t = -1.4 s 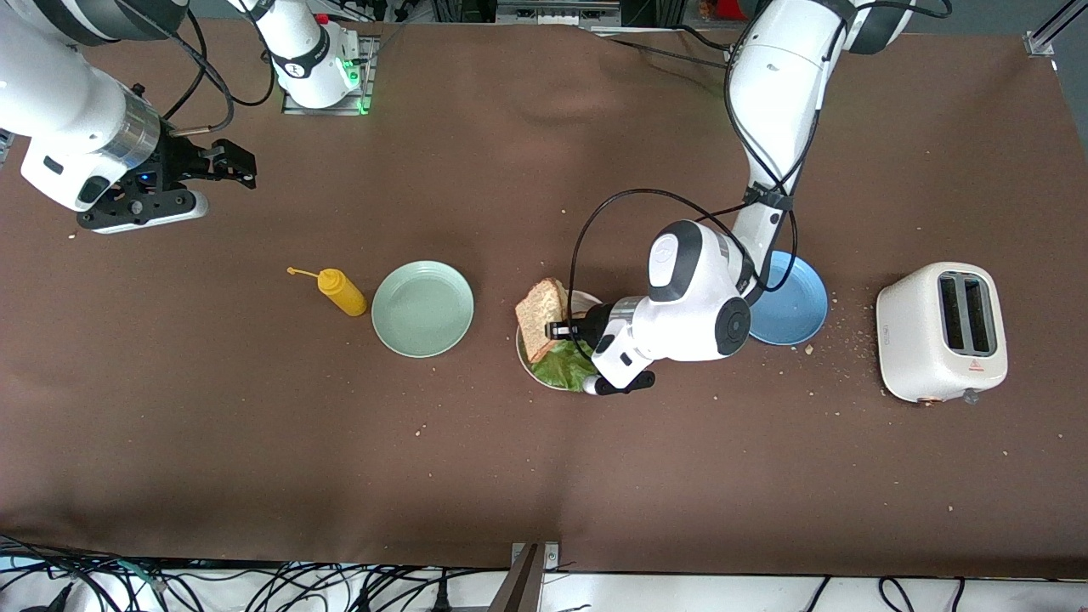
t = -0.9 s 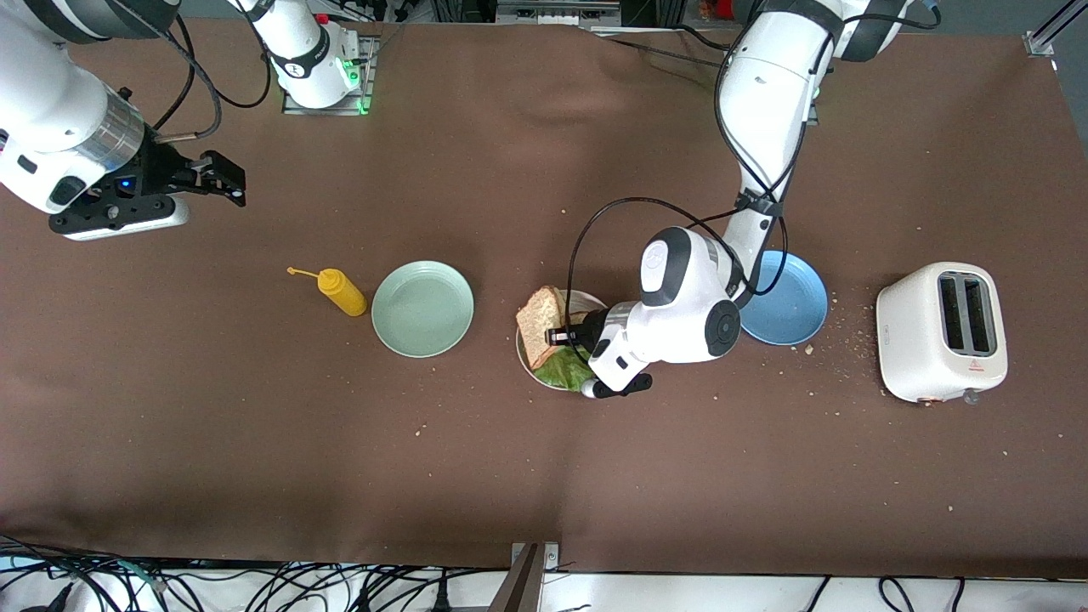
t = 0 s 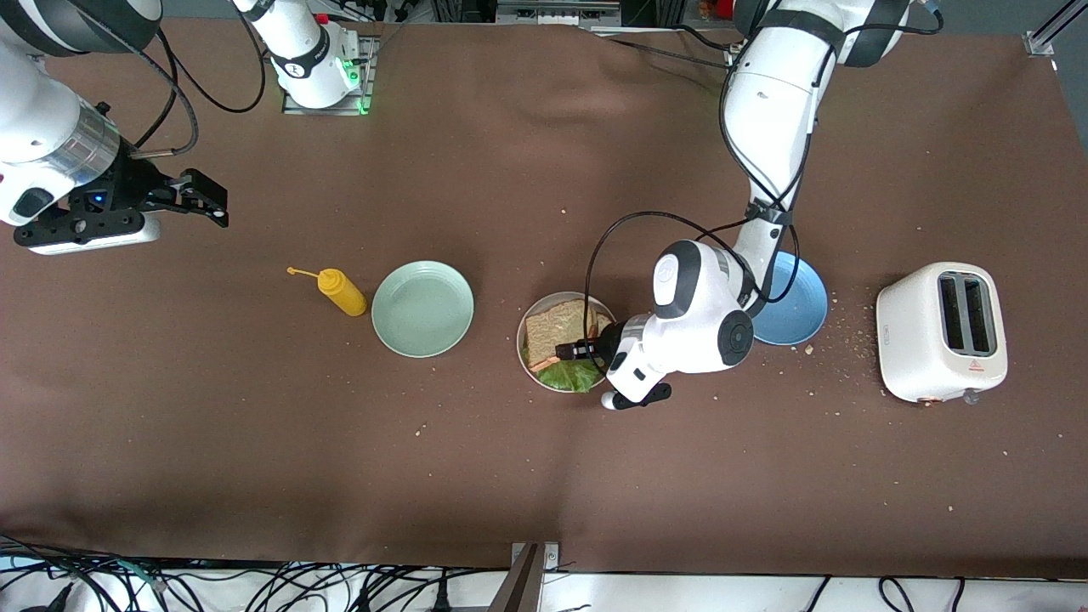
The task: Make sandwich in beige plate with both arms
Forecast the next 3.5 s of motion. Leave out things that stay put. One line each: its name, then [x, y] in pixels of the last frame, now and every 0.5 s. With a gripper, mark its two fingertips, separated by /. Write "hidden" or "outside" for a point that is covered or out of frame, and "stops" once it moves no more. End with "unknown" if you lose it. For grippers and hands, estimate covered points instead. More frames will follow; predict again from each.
robot's left gripper: [556, 351]/[579, 347] [581, 374]/[618, 365] [661, 391]/[702, 383] [784, 338]/[837, 330] [829, 309]/[889, 300] [891, 268]/[953, 261] [905, 238]/[968, 231] [901, 208]/[966, 204]

